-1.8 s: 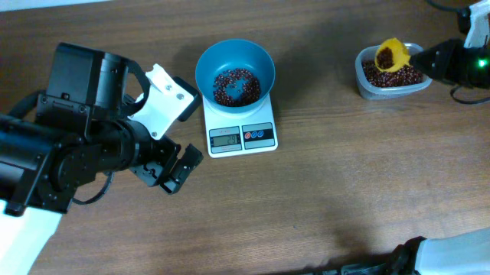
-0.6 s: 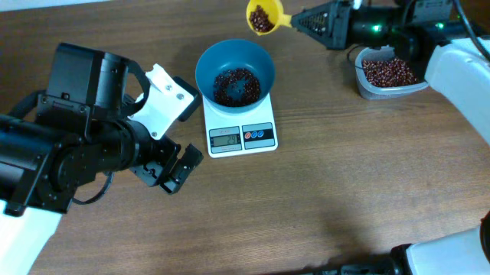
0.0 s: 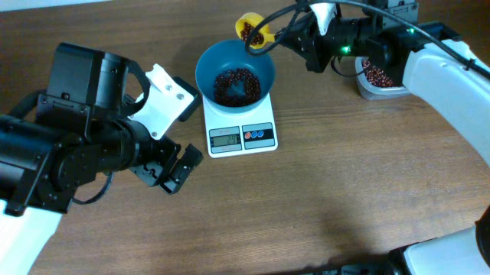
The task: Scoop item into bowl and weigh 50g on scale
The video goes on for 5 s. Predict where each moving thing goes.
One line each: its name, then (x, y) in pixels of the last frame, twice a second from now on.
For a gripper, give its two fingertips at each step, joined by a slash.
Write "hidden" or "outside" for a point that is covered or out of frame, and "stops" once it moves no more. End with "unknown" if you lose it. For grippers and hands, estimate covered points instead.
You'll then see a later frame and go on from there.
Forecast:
yellow scoop: (256, 31) (253, 32) (249, 35) (249, 36) (249, 38) (245, 42) (269, 10) (366, 33) (391, 50) (395, 62) (395, 66)
right gripper: (276, 34)/(275, 41) (273, 36)/(272, 43) (270, 38)/(269, 44) (270, 39)/(268, 45) (269, 40)/(267, 47) (262, 45)/(260, 50) (285, 12)/(282, 18) (372, 33)/(371, 39) (396, 49)/(395, 55) (402, 60)/(400, 66) (405, 64)/(403, 70)

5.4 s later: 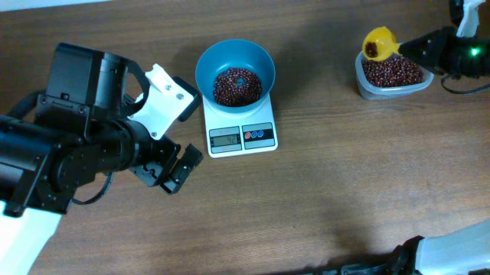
yellow scoop: (384, 45) (317, 20) (271, 33) (243, 40) (244, 39) (245, 43) (247, 44) (245, 43) (254, 36) (290, 19) (371, 35)
right gripper: (400, 46)/(398, 52) (339, 22)/(338, 29) (290, 35)/(289, 41) (261, 41)/(260, 47) (260, 41)/(259, 47) (262, 44)/(259, 50) (263, 46)/(260, 51) (261, 45)/(258, 51) (268, 40)/(265, 46) (304, 28)/(301, 34) (372, 41)/(369, 47)

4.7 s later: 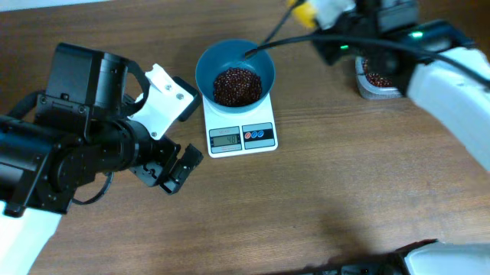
yellow scoop: (305, 11) (392, 46) (383, 62) (374, 65) (379, 56) (352, 49) (275, 46) (241, 42) (243, 46) (248, 40) (254, 29)
right gripper: (318, 24)/(315, 29) (388, 49)/(386, 55) (379, 57)/(377, 64) (375, 60)/(375, 67) (389, 53)/(387, 60) (367, 48)/(366, 54) (294, 45)/(292, 51) (258, 43)/(256, 49) (258, 47)/(255, 53) (263, 43)/(260, 48) (268, 34)/(265, 39)

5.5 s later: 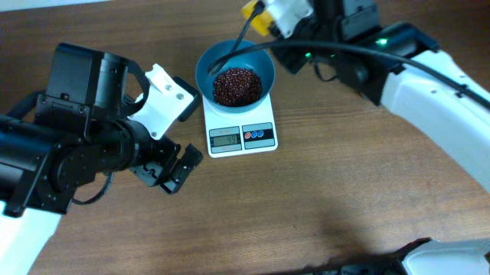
yellow scoop: (260, 18) (323, 44) (386, 70) (375, 69) (395, 70) (391, 74) (392, 74) (389, 61) (318, 27) (263, 36) (248, 41)
right gripper: (273, 25)/(269, 31) (330, 44)/(328, 50) (387, 63)/(387, 70) (379, 64)/(379, 71) (398, 65)/(398, 72) (396, 69)/(396, 76) (401, 70)/(400, 77) (405, 60)/(404, 67) (340, 27)/(339, 34) (279, 35)/(278, 41) (262, 42)/(259, 48)

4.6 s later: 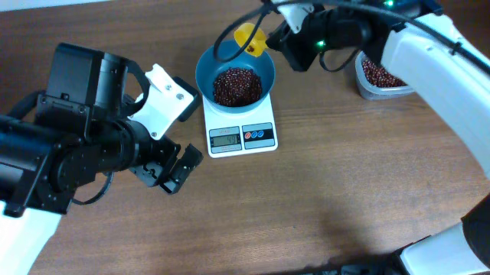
yellow scoop: (253, 40) (247, 41) (277, 3) (394, 13) (405, 45) (404, 60) (392, 68) (382, 73) (386, 69) (385, 59) (382, 56)
right gripper: (268, 39)/(266, 45) (260, 43)/(257, 49) (290, 5)/(287, 11) (406, 12)/(403, 19) (410, 42)/(408, 49) (405, 53)/(402, 59) (391, 60)/(389, 66) (381, 64)/(379, 71) (389, 60)/(388, 66) (393, 54)/(391, 60) (392, 51)/(391, 57)

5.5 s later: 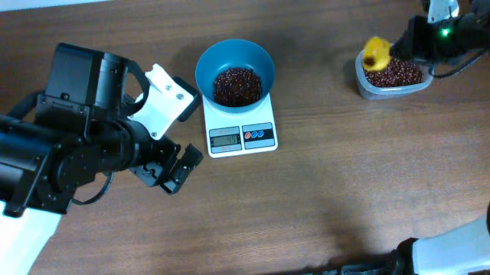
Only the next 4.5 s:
yellow scoop: (379, 53) (292, 18) (243, 44) (245, 46) (250, 36) (292, 15) (350, 25) hidden (286, 14) (247, 50)
right gripper: (391, 48)/(390, 55) (311, 16)/(310, 23) (254, 41)/(252, 47) (257, 43)/(255, 50) (265, 33)/(264, 40) (314, 12)/(313, 18) (370, 26)/(370, 32) (381, 32)/(380, 38) (336, 20)/(334, 26) (261, 44)/(259, 50)

